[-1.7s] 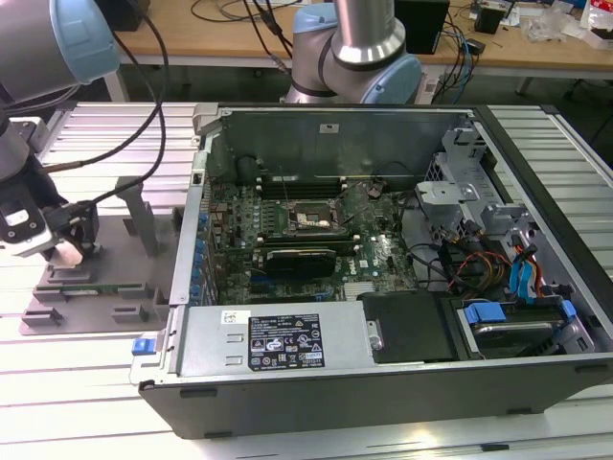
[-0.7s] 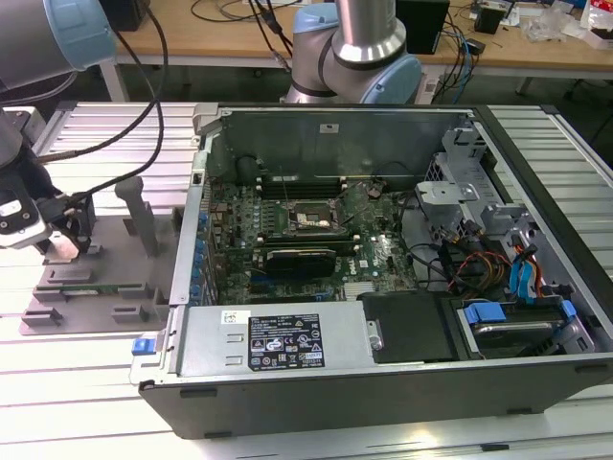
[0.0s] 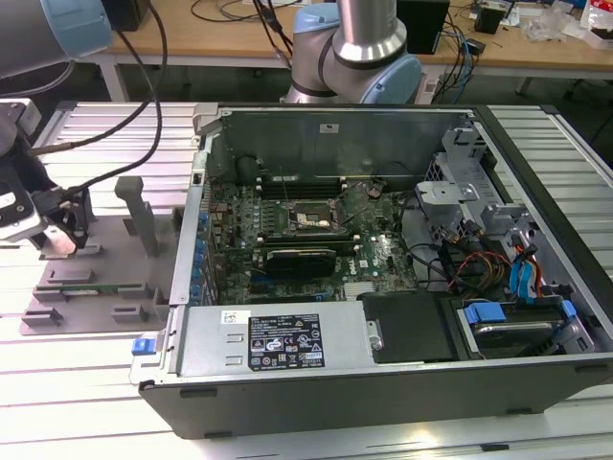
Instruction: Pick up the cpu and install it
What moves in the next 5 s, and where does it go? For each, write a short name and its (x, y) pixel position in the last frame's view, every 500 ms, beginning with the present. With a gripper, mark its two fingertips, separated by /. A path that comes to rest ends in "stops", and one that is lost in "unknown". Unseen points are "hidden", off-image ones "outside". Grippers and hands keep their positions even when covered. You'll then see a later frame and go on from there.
silver square CPU: (57, 244) (53, 239) (50, 235) (47, 231) (44, 227) (41, 223) (39, 219) (36, 215) (34, 212) (32, 210) (29, 207)
gripper: (87, 248)/(54, 250) (84, 243)/(50, 245) (81, 239)/(47, 241) (79, 236)/(45, 237) (76, 231)/(41, 233) (74, 228)/(39, 230) (71, 224)/(36, 225) (69, 221)/(33, 223) (67, 218)/(31, 219) (66, 215)/(29, 217) (65, 213)/(28, 215)

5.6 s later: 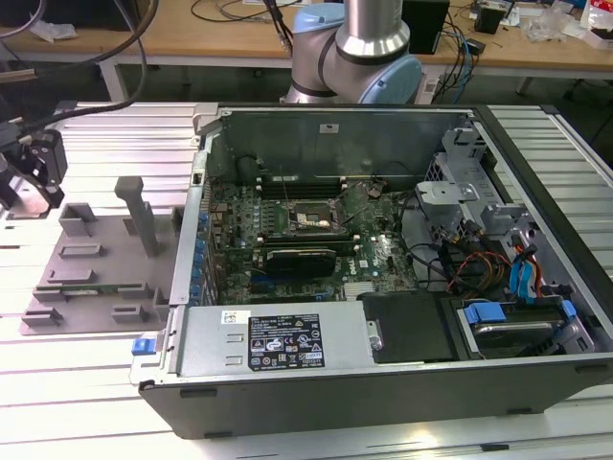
silver square CPU: (27, 203) (24, 198) (22, 194) (20, 190) (18, 187) (16, 183) (15, 180) (13, 177) (11, 174) (8, 172) (5, 168)
gripper: (62, 209)/(25, 211) (59, 204)/(21, 206) (56, 200)/(18, 202) (55, 197)/(16, 199) (53, 194)/(14, 196) (51, 191)/(12, 193) (49, 188)/(9, 189) (47, 185)/(7, 186) (45, 182)/(5, 184) (44, 180)/(4, 182) (42, 176)/(1, 178)

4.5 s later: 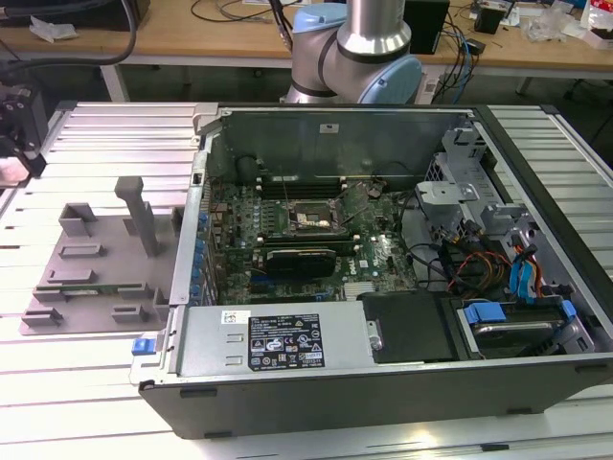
silver square CPU: (8, 172) (5, 168) (2, 161) (0, 147) (0, 137) hidden hidden hidden hidden hidden (4, 126)
gripper: (44, 180)/(4, 182) (42, 176)/(1, 178) (39, 171)/outside (31, 159)/outside (25, 148)/outside (21, 141)/outside (19, 138)/outside (20, 138)/outside (26, 138)/outside (33, 138)/outside (41, 138)/outside

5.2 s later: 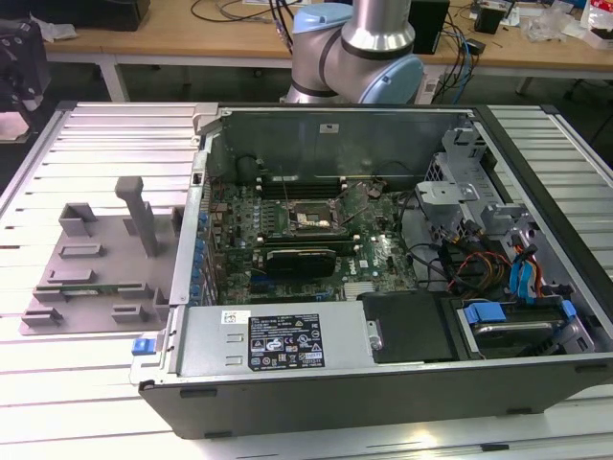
silver square CPU: (7, 126) (15, 126) (23, 126) (32, 126) (42, 126) (52, 126) (63, 126) (74, 126) (86, 126) (101, 126) (114, 126)
gripper: (44, 138)/outside (54, 138)/(10, 139) (61, 137)/(17, 139) (70, 137)/(25, 139) (78, 137)/(33, 139) (87, 137)/(44, 139) (100, 137)/(57, 139) (111, 137)/(68, 138) (122, 137)/(78, 138) (131, 136)/(88, 138) (145, 136)/(103, 138)

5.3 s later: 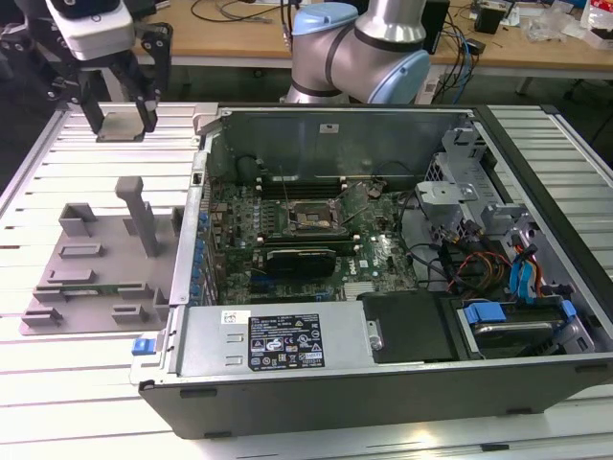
silver square CPU: (122, 126) (135, 126) (148, 126) (162, 126) (173, 126) (184, 126) (193, 126) (204, 125) (214, 125) (225, 125) (249, 124)
gripper: (153, 136)/(110, 138) (163, 136)/(120, 138) (178, 136)/(136, 137) (190, 135)/(148, 137) (201, 135)/(159, 137) (211, 135)/(169, 137) (219, 135)/(177, 136) (229, 134)/(187, 136) (239, 134)/(197, 135) (251, 133)/(210, 135) (272, 133)/(232, 135)

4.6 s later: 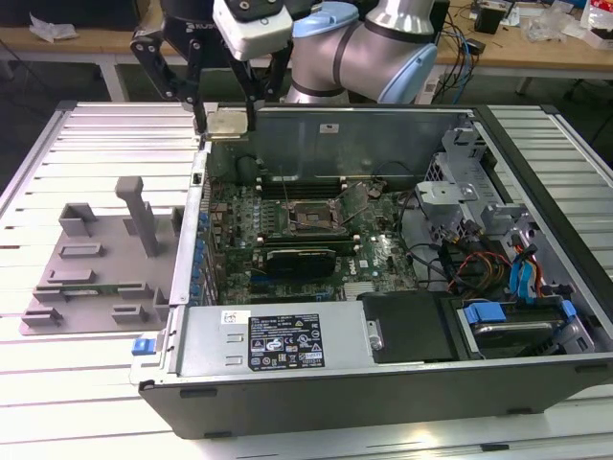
silver square CPU: (227, 125) (254, 124) (284, 124) (307, 124) (312, 130) (315, 136) (318, 142) (320, 147) (321, 151) stops
gripper: (252, 133)/(212, 135) (279, 133)/(239, 135) (300, 133)/(260, 134) (330, 132)/(290, 134) (331, 138)/(292, 139) (333, 142)/(295, 143) (335, 146)/(298, 148) (336, 152)/(300, 154) (338, 156)/(301, 157) stops

